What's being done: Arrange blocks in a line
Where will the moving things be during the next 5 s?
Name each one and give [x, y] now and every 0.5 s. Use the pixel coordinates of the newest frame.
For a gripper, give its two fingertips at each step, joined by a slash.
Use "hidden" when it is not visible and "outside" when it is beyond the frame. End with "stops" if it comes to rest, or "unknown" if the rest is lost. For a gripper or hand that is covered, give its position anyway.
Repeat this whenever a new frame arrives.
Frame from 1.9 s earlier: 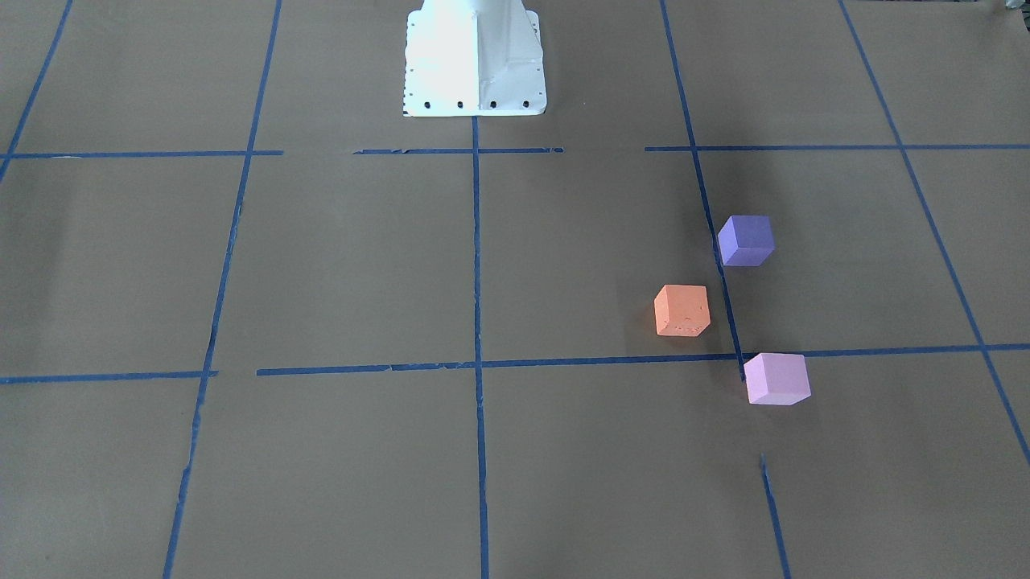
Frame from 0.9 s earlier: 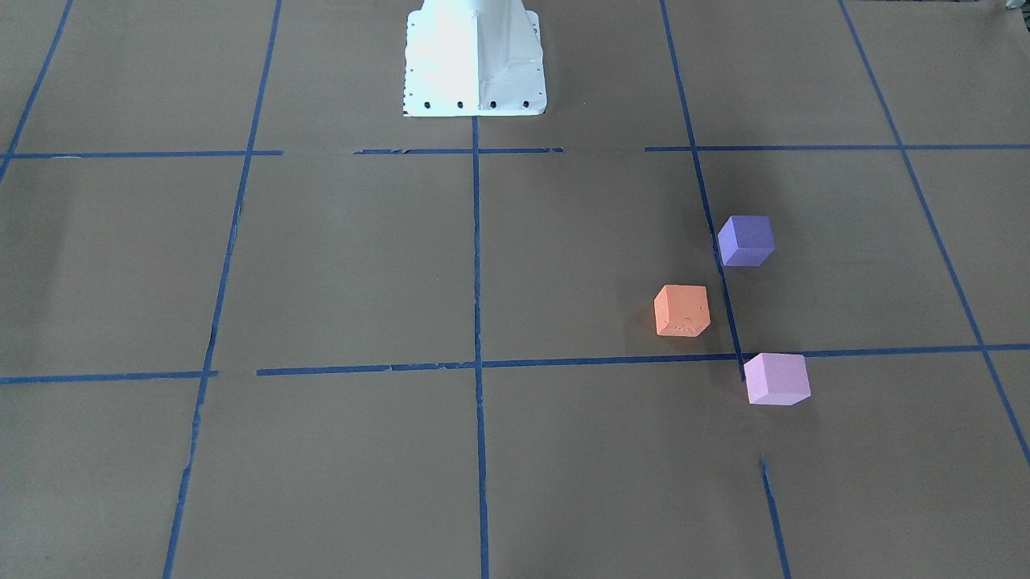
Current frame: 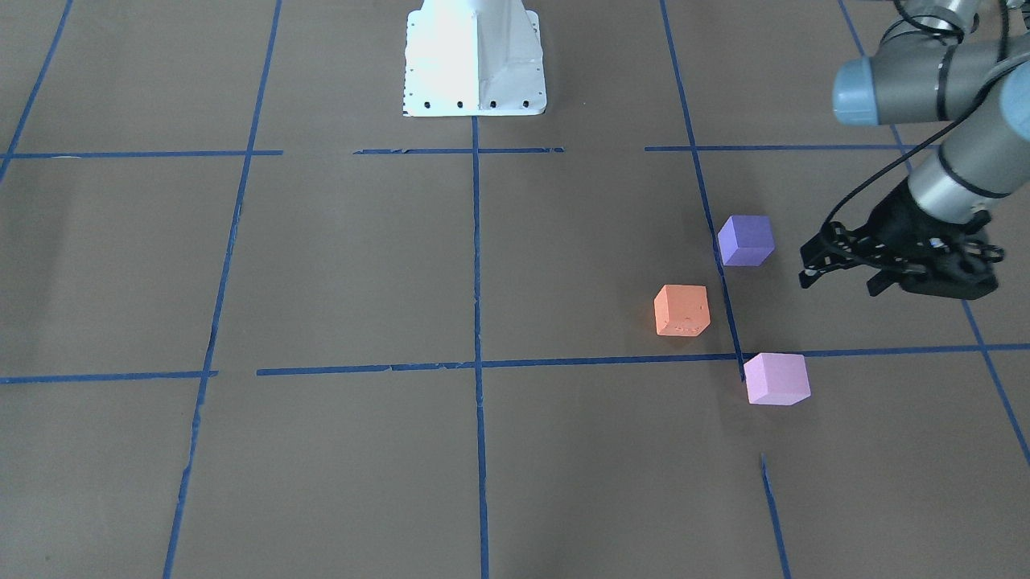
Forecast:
orange block: [681, 310] [681, 310] [681, 310] [681, 310] [680, 310] [679, 310] [713, 307] [785, 283] [788, 289] [789, 295] [779, 302]
robot's left gripper: [817, 295]/[756, 286] [740, 300]/[682, 295] [726, 312]/[670, 307] [715, 318]/[660, 314] [707, 314]/[654, 312] [694, 314]/[658, 312] [726, 314]/[691, 313] [799, 280]/[763, 281] [806, 285]/[771, 286] [805, 297]/[770, 299] [797, 306]/[764, 307]

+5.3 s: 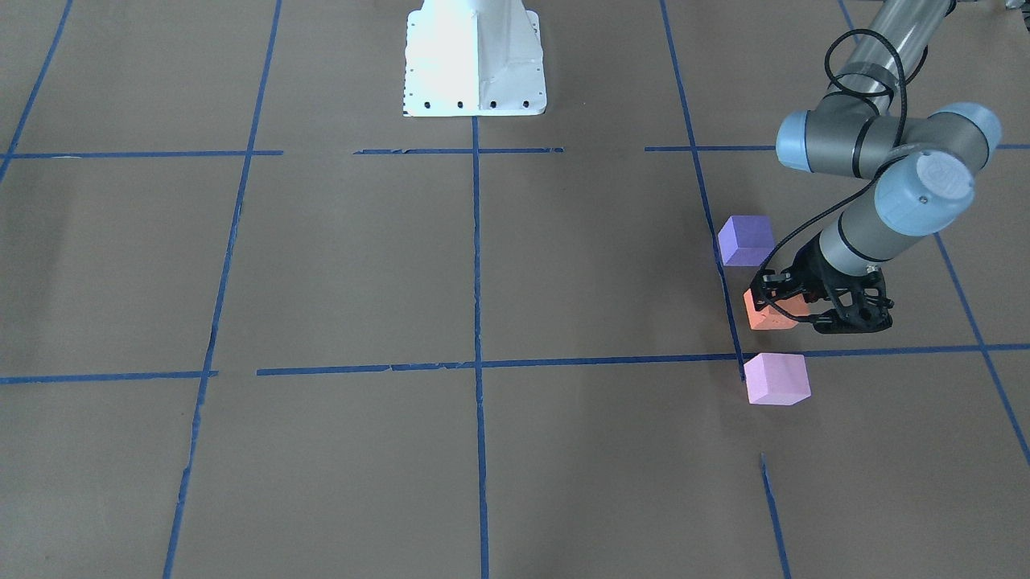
robot's left gripper: [783, 306]/[750, 305] [773, 305]/[741, 304] [772, 304]/[740, 303] [781, 303]/[735, 302] [785, 301]/[733, 301] [787, 301]/[734, 300] [796, 294]/[742, 294] [844, 280]/[785, 283] [964, 264]/[903, 267] outside outside

